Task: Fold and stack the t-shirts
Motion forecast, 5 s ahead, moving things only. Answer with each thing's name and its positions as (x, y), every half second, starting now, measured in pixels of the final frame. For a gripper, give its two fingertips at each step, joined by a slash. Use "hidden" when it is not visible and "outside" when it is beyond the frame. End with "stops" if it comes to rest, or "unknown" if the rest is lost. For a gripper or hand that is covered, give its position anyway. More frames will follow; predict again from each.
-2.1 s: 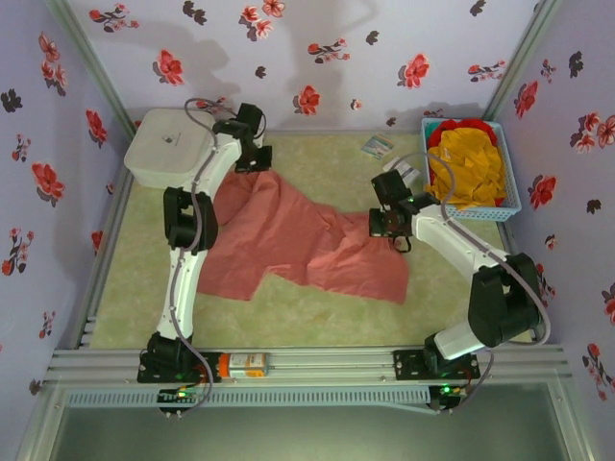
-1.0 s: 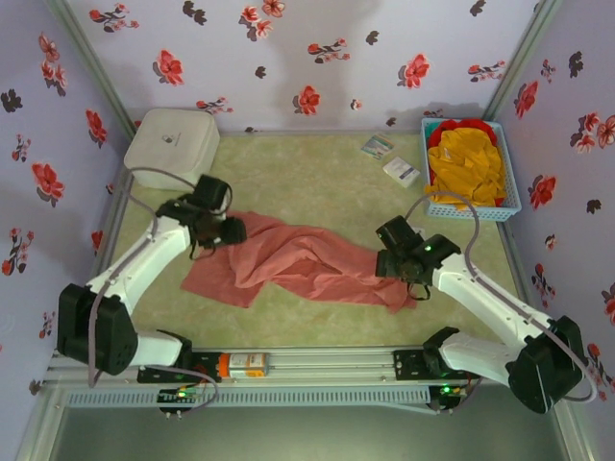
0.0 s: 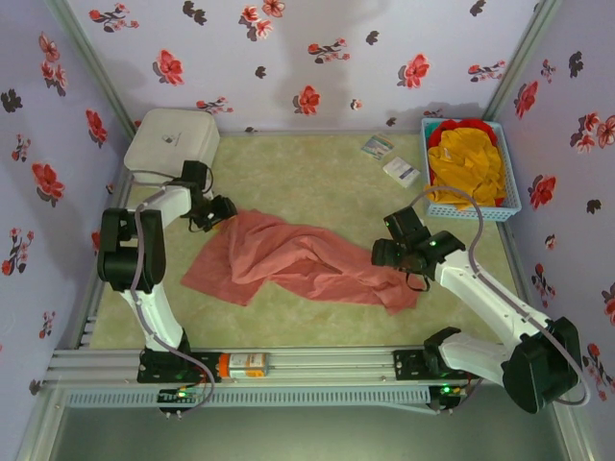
salmon pink t-shirt: (293, 260) (293, 260) (293, 257) (297, 264) (299, 265) (294, 254) (288, 244) (283, 243) (282, 245) (288, 250) (289, 251)
robot's left gripper: (220, 224)/(233, 216) (224, 216)/(235, 209) (239, 192)/(239, 192) (289, 222)/(289, 222) (283, 271)/(283, 271) (271, 149)/(271, 149) (271, 135)/(271, 135) (268, 138)/(268, 138) stops
robot's right gripper: (382, 255)/(411, 260) (380, 255)/(409, 260) (386, 253)/(415, 259) (388, 253)/(417, 259) (385, 253)/(414, 259) (386, 254)/(416, 262) (390, 269)/(413, 275) (360, 285)/(360, 285) (328, 310)/(346, 302) (379, 282)/(396, 286) (391, 300)/(401, 304)

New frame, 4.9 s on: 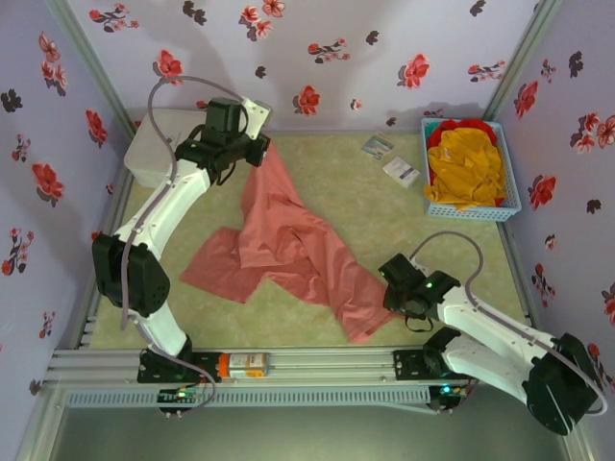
salmon pink t-shirt: (289, 251) (288, 251) (300, 239) (309, 205) (309, 209) (309, 211) (308, 210) (308, 210) (311, 211) stops
robot's left gripper: (263, 139)/(263, 139) (263, 140)/(263, 140) (258, 115)/(258, 115) (254, 75)/(254, 75) (230, 87)/(258, 97) (206, 158)/(235, 159) (198, 256)/(223, 250) (202, 272)/(226, 265) (202, 276)/(227, 269) (211, 290)/(236, 284) (215, 305)/(237, 298)
robot's right gripper: (392, 300)/(403, 304) (392, 299)/(392, 299) (409, 227)/(409, 227) (419, 162)/(419, 162) (390, 146)/(422, 156) (391, 210)/(421, 226) (392, 252)/(420, 269) (401, 276)/(415, 286) (418, 273)/(418, 273) (436, 266)/(436, 266) (434, 266)/(434, 266)

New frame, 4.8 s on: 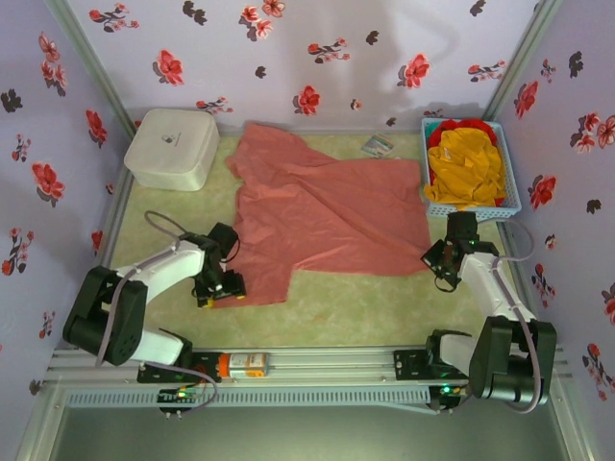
salmon pink t-shirt: (314, 212) (315, 214) (316, 216) (313, 189) (310, 157) (302, 176) (298, 223) (316, 251) (312, 229) (314, 235) (316, 242)
robot's left gripper: (215, 303)/(239, 297) (226, 301)/(229, 300) (224, 307)/(224, 307) (222, 210)/(222, 210) (188, 83)/(188, 83) (128, 84)/(128, 84) (113, 66)/(113, 66) (208, 136)/(208, 136) (229, 128)/(229, 128) (225, 155)/(225, 155) (225, 199)/(225, 199)
robot's right gripper: (435, 266)/(435, 266) (431, 265)/(431, 265) (426, 268)/(426, 268) (427, 214)/(427, 214) (455, 111)/(455, 111) (476, 102)/(476, 102) (505, 96)/(505, 96) (422, 156)/(422, 156) (406, 151)/(406, 151) (411, 170)/(411, 170) (416, 188)/(416, 188)

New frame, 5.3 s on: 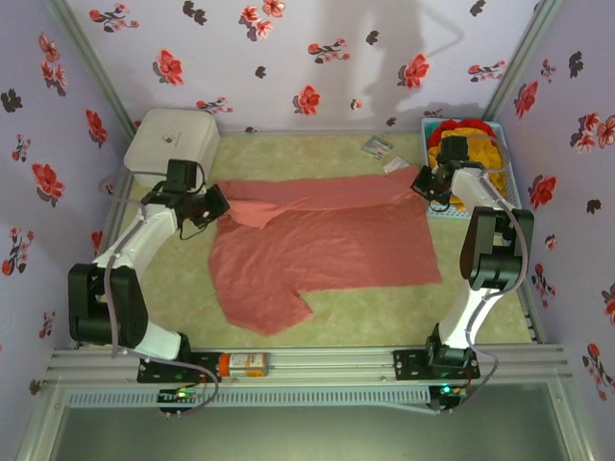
salmon pink t-shirt: (316, 243) (316, 243) (316, 243) (316, 243) (313, 243) (309, 242) stops
robot's left gripper: (226, 207)/(226, 207) (223, 226)/(229, 221) (207, 230)/(221, 221) (213, 264)/(224, 257) (211, 256)/(211, 256) (199, 255)/(212, 249) (212, 302)/(226, 294) (211, 326)/(226, 316) (212, 322)/(228, 311) (217, 318)/(229, 310) (227, 301)/(227, 301)
robot's right gripper: (419, 191)/(419, 191) (419, 192)/(422, 194) (402, 186)/(422, 196) (384, 230)/(407, 241) (400, 231)/(424, 244) (407, 245)/(432, 263) (408, 263)/(430, 281) (411, 279)/(427, 294) (417, 288)/(423, 294) (423, 293)/(423, 293) (422, 291)/(422, 291)

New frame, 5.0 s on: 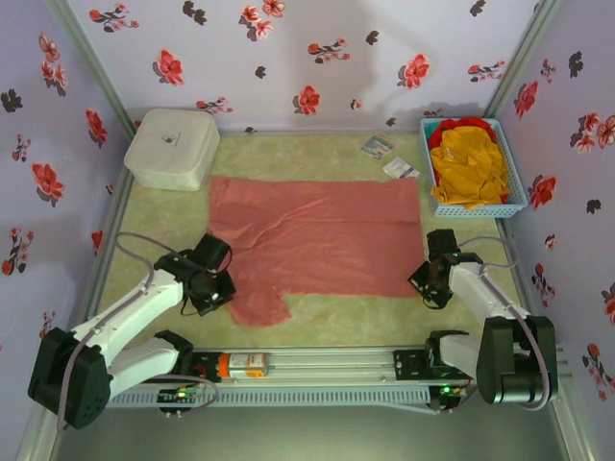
salmon pink t-shirt: (307, 243) (308, 235) (309, 223) (311, 218) stops
robot's left gripper: (227, 300)/(227, 300) (226, 255)/(226, 255) (222, 226)/(222, 226) (224, 210)/(224, 210) (221, 205)/(227, 203) (216, 220)/(228, 214) (230, 246)/(244, 237) (233, 239)/(246, 231) (235, 233)/(245, 227) (243, 208)/(243, 208) (250, 184)/(251, 183)
robot's right gripper: (422, 291)/(422, 291) (421, 259)/(421, 259) (421, 241)/(421, 241) (419, 226)/(419, 226) (414, 219)/(420, 224) (402, 209)/(421, 228) (399, 222)/(418, 241) (399, 224)/(419, 243) stops

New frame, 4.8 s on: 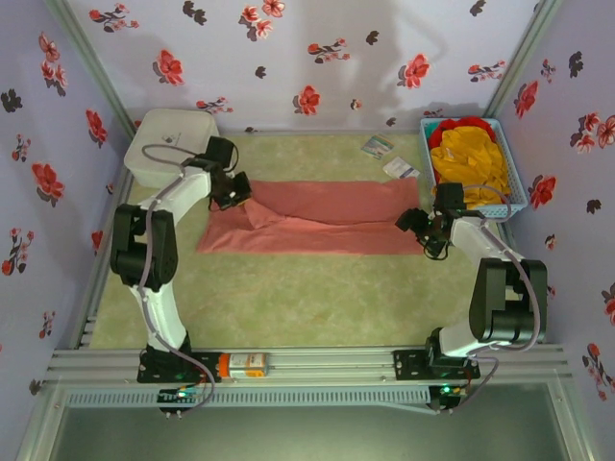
robot's left gripper: (246, 199)/(246, 199) (247, 187)/(259, 181) (247, 209)/(259, 202) (259, 211)/(267, 206) (282, 187)/(282, 187) (283, 191)/(293, 188) (250, 205)/(261, 202) (226, 194)/(235, 190) (227, 192)/(238, 187) (237, 230)/(248, 226) (243, 215)/(253, 212)
robot's right gripper: (401, 227)/(421, 244) (401, 227)/(421, 244) (400, 226)/(419, 242) (399, 227)/(419, 244) (399, 227)/(419, 244) (400, 229)/(420, 245) (399, 229)/(419, 246) (399, 232)/(419, 248) (395, 211)/(416, 226) (388, 197)/(396, 201) (383, 219)/(390, 221)

